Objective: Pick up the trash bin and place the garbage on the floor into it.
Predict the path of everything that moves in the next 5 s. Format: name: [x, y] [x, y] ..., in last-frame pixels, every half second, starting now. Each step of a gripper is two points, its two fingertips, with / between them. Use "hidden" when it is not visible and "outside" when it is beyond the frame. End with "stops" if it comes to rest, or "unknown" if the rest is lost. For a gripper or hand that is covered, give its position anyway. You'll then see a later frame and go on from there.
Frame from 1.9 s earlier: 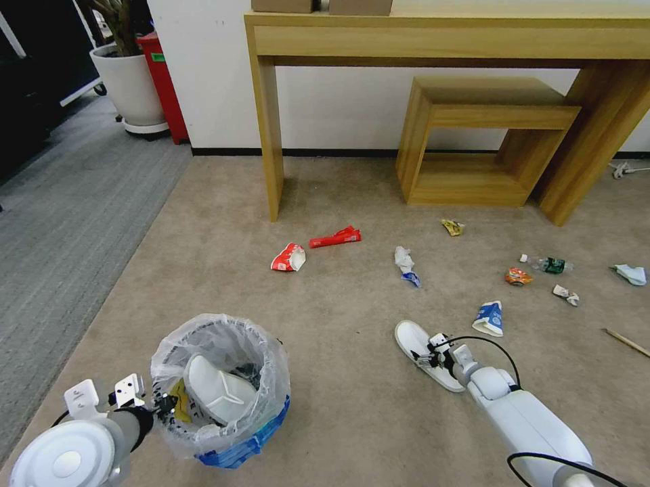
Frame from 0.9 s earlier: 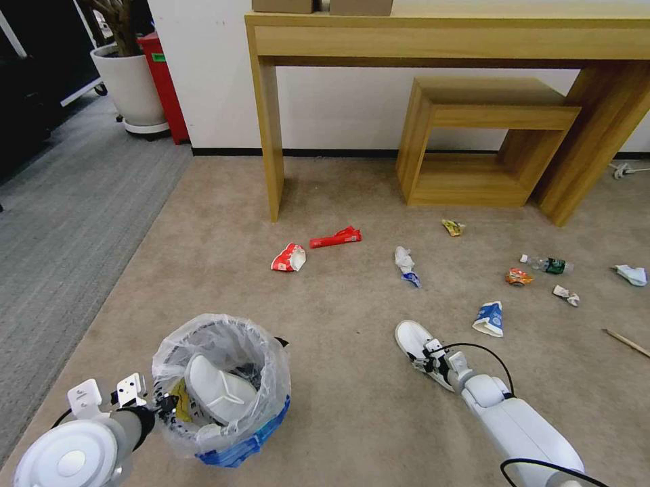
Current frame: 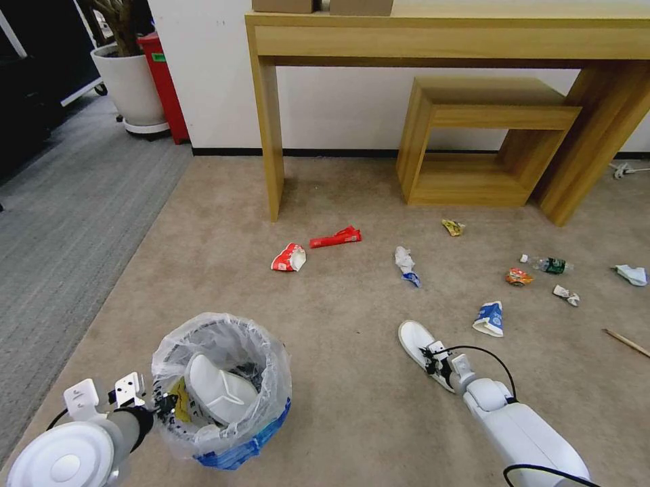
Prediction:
white slipper: [431, 357] [424, 351] [382, 264] [317, 207] [223, 263] [182, 304] [188, 316] [194, 325] [197, 339] [199, 351] [198, 360]
robot's right gripper: [421, 348]/[421, 348] [416, 340]/[416, 340] [412, 261]/[412, 261] [323, 190]/[323, 190] [211, 258]/[211, 258] [185, 296]/[185, 296] [192, 308]/[192, 308] [195, 315]/[195, 316] [198, 327]/[198, 327] [209, 312]/[196, 329] [309, 229]/[281, 242]

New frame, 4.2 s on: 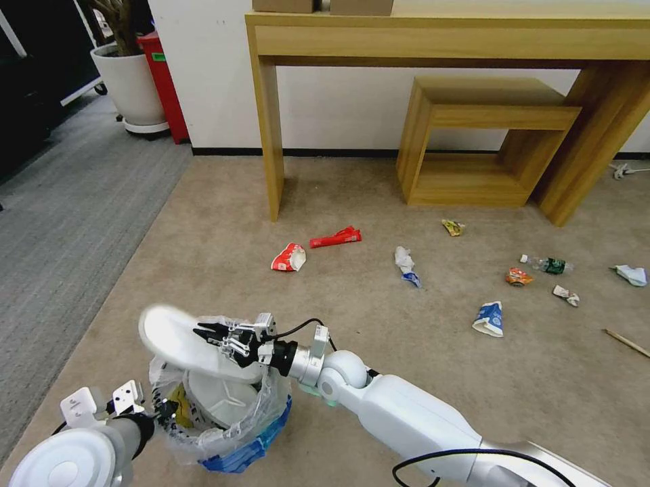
trash bin with plastic liner: [221, 394] [222, 397] [223, 400] [223, 395] [222, 390] [222, 389] [210, 391] [192, 393] [182, 392] [174, 391] [174, 391]
white slipper: [199, 346] [199, 355] [198, 364] [199, 362] [199, 358] [198, 358] [185, 362] [168, 365] [159, 363] [150, 364] [150, 363]
crushed red paper cup: [289, 259] [289, 259] [289, 259] [289, 259] [289, 259] [289, 259] [289, 259] [289, 259] [289, 261] [288, 275] [288, 289]
robot's left gripper: [178, 407]/[178, 407] [176, 409]/[176, 409] [176, 410]/[177, 410] [179, 403]/[179, 403] [179, 392]/[179, 392] [176, 398]/[176, 398] [168, 403]/[169, 403] [145, 407]/[145, 407] [136, 403]/[136, 403] [125, 406]/[125, 406] [127, 405]/[127, 405]
robot's right gripper: [201, 325]/[196, 333] [233, 274]/[211, 293] [377, 223]/[349, 232] [479, 262]/[440, 266] [517, 291]/[472, 291] [503, 307]/[459, 306] [503, 294]/[457, 293] [494, 288]/[449, 288] [488, 290]/[445, 290] [481, 292]/[439, 293] [476, 295]/[434, 296]

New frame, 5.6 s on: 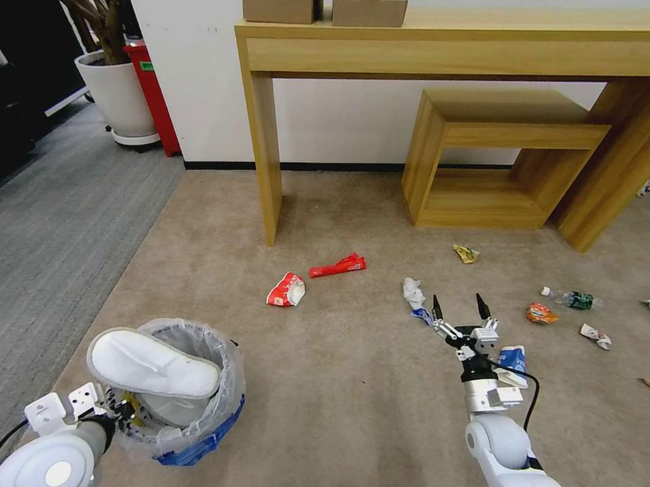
trash bin with plastic liner: [176, 392] [176, 392] [173, 390] [170, 387] [168, 388] [170, 387] [171, 386] [170, 386] [166, 382] [155, 378] [147, 385]
white slipper: [152, 364] [152, 364] [150, 362] [144, 359] [142, 360] [145, 359] [145, 358] [144, 358] [140, 355] [127, 352] [117, 360]
crushed red paper cup: [286, 291] [287, 294] [285, 315] [284, 330] [284, 330] [284, 330] [284, 331] [284, 335] stops
robot's left gripper: [128, 406]/[129, 406] [128, 406]/[129, 406] [127, 404]/[127, 404] [125, 404]/[125, 404] [121, 403]/[122, 402] [123, 404]/[123, 404] [123, 404]/[123, 404] [123, 403]/[123, 403] [122, 401]/[122, 400] [101, 396]/[102, 396] [97, 410]/[97, 410]
robot's right gripper: [478, 296]/[435, 297] [472, 297]/[430, 299] [472, 298]/[430, 300] [469, 300]/[429, 302] [464, 299]/[424, 303] [465, 298]/[424, 302] [465, 298]/[424, 303] [454, 301]/[414, 307] [453, 290]/[412, 296] [395, 265]/[362, 263] [325, 295]/[292, 286]

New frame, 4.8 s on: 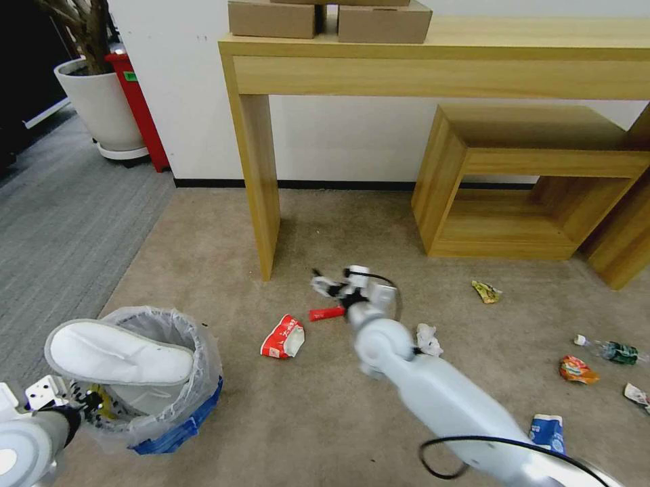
trash bin with plastic liner: [147, 379] [146, 393] [148, 397] [152, 398] [153, 399] [156, 400] [158, 400] [158, 400] [162, 401] stops
white slipper: [118, 354] [117, 368] [120, 373] [125, 373] [128, 373] [130, 374] [133, 374] [132, 374] [137, 375] stops
robot's left gripper: [98, 403]/[99, 403] [97, 418]/[97, 418] [102, 421]/[102, 421] [105, 421]/[105, 420] [107, 420]/[107, 420] [109, 420]/[109, 420] [112, 420]/[112, 420] [112, 421]/[112, 421] [116, 421]/[116, 421] stops
robot's right gripper: [338, 277]/[305, 270] [328, 313]/[295, 305] [323, 321]/[290, 318] [317, 316]/[285, 315] [311, 329]/[279, 329] [319, 336]/[288, 336] [316, 337]/[285, 336] [315, 340]/[284, 339] [309, 344]/[278, 343] [303, 341]/[272, 342] [307, 332]/[276, 333]

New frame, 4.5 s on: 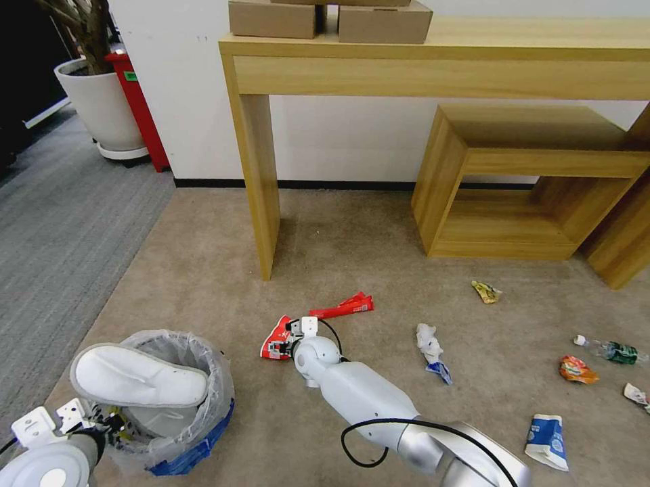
trash bin with plastic liner: [162, 402] [166, 400] [169, 398] [171, 398] [173, 398] [176, 398] [175, 396] [177, 396] [179, 394] stops
white slipper: [137, 376] [140, 375] [143, 373] [145, 372] [148, 372] [151, 372] [151, 371] [152, 371] [154, 369] stops
crushed red paper cup: [282, 340] [282, 340] [282, 340] [282, 340] [282, 340] [279, 339] [278, 336] [271, 299] [248, 278] [217, 282] [218, 322]
robot's left gripper: [116, 422]/[116, 422] [120, 419]/[120, 419] [122, 417]/[122, 417] [125, 417]/[125, 417] [127, 417]/[127, 417] [130, 418]/[131, 418] [130, 413]/[130, 413] [132, 414]/[132, 413] [137, 409]/[137, 409] stops
robot's right gripper: [303, 341]/[272, 342] [307, 332]/[276, 333] [310, 334]/[281, 336] [306, 337]/[277, 340] [301, 341]/[278, 344] [288, 341]/[281, 341] [281, 336]/[281, 336] [265, 310]/[265, 310] [269, 238]/[269, 238] [236, 272]/[236, 272] [241, 327]/[240, 328]

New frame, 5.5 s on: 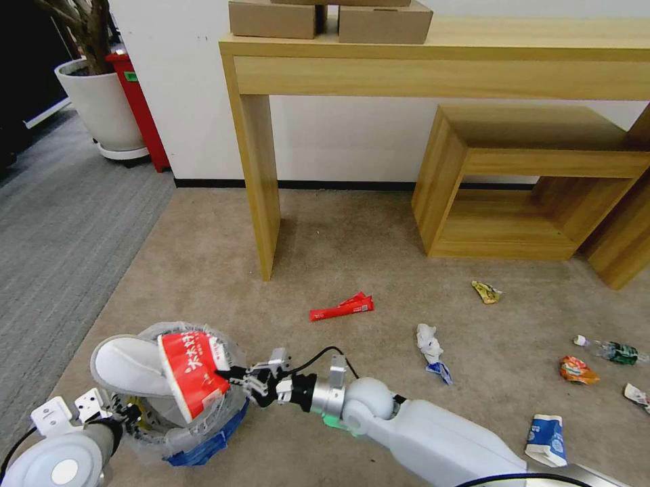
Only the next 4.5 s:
white slipper: [155, 368] [157, 371] [156, 370] [164, 377] [172, 379] [176, 375] [181, 374] [183, 376] stops
crushed red paper cup: [193, 372] [181, 381] [182, 385] [198, 387] [211, 383] [216, 381] [221, 381] stops
robot's left gripper: [135, 412]/[136, 411] [138, 415]/[138, 415] [137, 413]/[137, 413] [133, 412]/[133, 411] [134, 409]/[134, 408] [142, 401]/[142, 400] [144, 403]/[144, 403] stops
robot's right gripper: [218, 371]/[218, 371] [203, 381]/[203, 382] [205, 370]/[200, 378] [222, 327]/[201, 352] [292, 258]/[261, 270] [408, 247]/[374, 254] [448, 270]/[409, 275] [483, 293]/[438, 294] [500, 299]/[450, 300] [476, 300]/[429, 304]

